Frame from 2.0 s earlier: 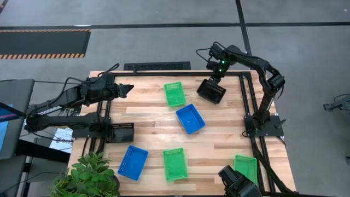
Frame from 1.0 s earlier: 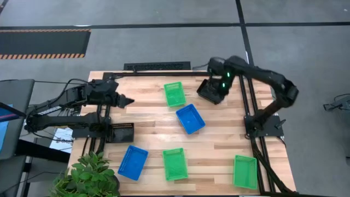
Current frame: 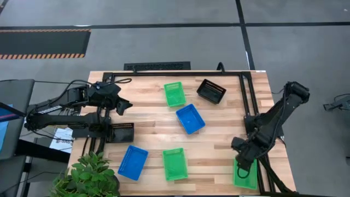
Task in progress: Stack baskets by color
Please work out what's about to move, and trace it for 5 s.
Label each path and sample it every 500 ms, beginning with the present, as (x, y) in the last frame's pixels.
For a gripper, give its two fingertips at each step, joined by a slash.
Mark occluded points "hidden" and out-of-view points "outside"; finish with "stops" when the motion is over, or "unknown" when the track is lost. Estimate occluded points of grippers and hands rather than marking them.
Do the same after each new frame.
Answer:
green plastic basket: (245, 172) (245, 172) (244, 172) (239, 170) (216, 144) (188, 97) (180, 78) (178, 85) (177, 89) stops
robot's left gripper: (129, 102)/(132, 105) (129, 102)/(132, 105) (129, 102)/(132, 105) (129, 102)/(132, 105) (129, 102)/(132, 106) (129, 102)/(132, 106) (127, 97)/(131, 99) (126, 95)/(130, 96) stops
robot's right gripper: (244, 160)/(246, 154) (243, 159)/(245, 152) (242, 159)/(243, 154) (239, 156)/(239, 156) (217, 132)/(217, 132) (191, 85)/(191, 85) (180, 66)/(180, 66) (177, 73)/(177, 72) (174, 77)/(174, 77) stops

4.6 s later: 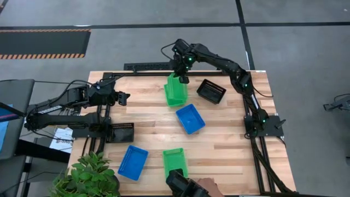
black plastic basket: (120, 133) (120, 133) (120, 133) (120, 133) (120, 133) (120, 133) (120, 133) (124, 132) (133, 128) (142, 125) (146, 124)
robot's left gripper: (125, 93)/(129, 95) (125, 94)/(129, 95) (125, 94)/(129, 95) (125, 94)/(129, 95) (131, 99)/(135, 100) (121, 111)/(125, 115) (118, 123)/(120, 128) (120, 128)/(122, 134) (127, 125)/(128, 128) (150, 122)/(150, 123) (165, 115)/(166, 116)
robot's right gripper: (174, 77)/(173, 76) (173, 79)/(172, 78) (174, 80)/(173, 78) (174, 80)/(174, 77) (176, 65)/(176, 59) (186, 79)/(186, 73) (186, 105)/(186, 100) (186, 116)/(186, 110) (187, 116)/(187, 111) (186, 112)/(187, 106) (185, 107)/(186, 101)

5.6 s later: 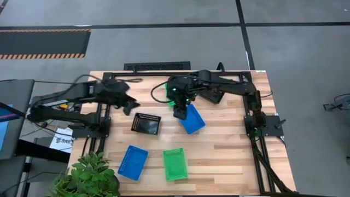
black plastic basket: (146, 124) (146, 124) (146, 125) (149, 125) (149, 124) (153, 109) (161, 84) (182, 76) (206, 71) (212, 78) (213, 88)
robot's left gripper: (137, 101)/(140, 105) (122, 94)/(125, 96) (118, 91)/(121, 94) (115, 87)/(119, 90) stops
robot's right gripper: (174, 111)/(176, 103) (154, 121)/(156, 113) (155, 124)/(156, 117) (159, 121)/(159, 121) (159, 121)/(159, 121) (156, 113)/(156, 113) (167, 85)/(167, 85) (204, 62)/(204, 62) (222, 68)/(222, 67) (222, 83)/(222, 82) (221, 85)/(222, 85)

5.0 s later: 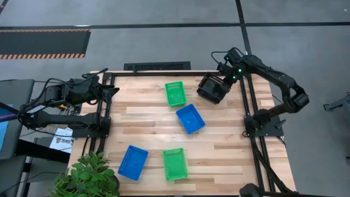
blue plastic basket: (133, 163) (133, 163) (133, 163) (133, 163) (133, 163) (133, 163) (133, 163) (137, 158) (145, 150) (152, 142) (156, 132)
robot's left gripper: (115, 86)/(119, 88) (115, 87)/(119, 88) (119, 93)/(123, 95) (124, 116)/(127, 122) (127, 134)/(127, 143) (131, 140)/(129, 149) (141, 145)/(141, 153) (143, 152)/(143, 158) (149, 145)/(149, 145) (155, 124)/(155, 124) (160, 102)/(160, 102)
robot's right gripper: (221, 85)/(222, 85) (219, 86)/(220, 86) (219, 89)/(220, 86) (221, 77)/(225, 72) (223, 86)/(227, 82) (219, 102)/(223, 98) (216, 115)/(219, 109) (217, 127)/(218, 119) (214, 121)/(217, 113) (201, 115)/(206, 110) (181, 118)/(185, 112)

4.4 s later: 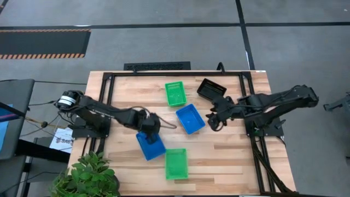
blue plastic basket: (151, 144) (155, 134) (159, 124) (164, 114) (165, 114) (166, 113) (169, 112) (174, 112) (181, 109) (190, 107) (192, 111)
robot's left gripper: (153, 129)/(153, 129) (159, 104)/(159, 104) (159, 99)/(159, 99) (162, 98)/(162, 98) (163, 97)/(163, 97) (162, 96)/(162, 96) (167, 96)/(167, 96) (171, 97)/(171, 97) (171, 90)/(176, 98) (148, 75)/(154, 85) (126, 74)/(130, 81)
robot's right gripper: (206, 116)/(211, 110) (184, 119)/(189, 112) (177, 112)/(182, 105) (176, 112)/(181, 105) (176, 110)/(180, 103) (175, 108)/(180, 101) (177, 108)/(182, 102) (183, 106)/(183, 106) (189, 105)/(189, 105) (200, 106)/(200, 106) (199, 115)/(199, 115)

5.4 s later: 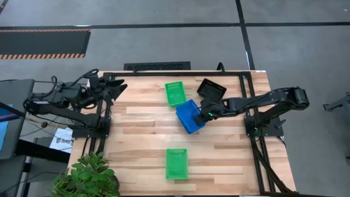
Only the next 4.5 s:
green plastic basket: (177, 164) (177, 164) (177, 164) (177, 164) (177, 164) (177, 164) (177, 164) (179, 159) (174, 122) (178, 76)
robot's left gripper: (125, 81)/(127, 85) (124, 81)/(127, 86) (124, 81)/(127, 86) (124, 81)/(127, 86) (125, 82)/(127, 87) (124, 81)/(127, 87) (124, 83)/(127, 89) (116, 78)/(118, 84) (112, 75)/(114, 80) (109, 72)/(113, 76)
robot's right gripper: (198, 116)/(198, 116) (197, 116)/(197, 116) (197, 120)/(199, 118) (199, 114)/(204, 111) (200, 144)/(205, 143) (186, 156)/(192, 155) (183, 159)/(189, 157) (186, 158)/(186, 158) (179, 111)/(179, 111) (182, 71)/(182, 71)

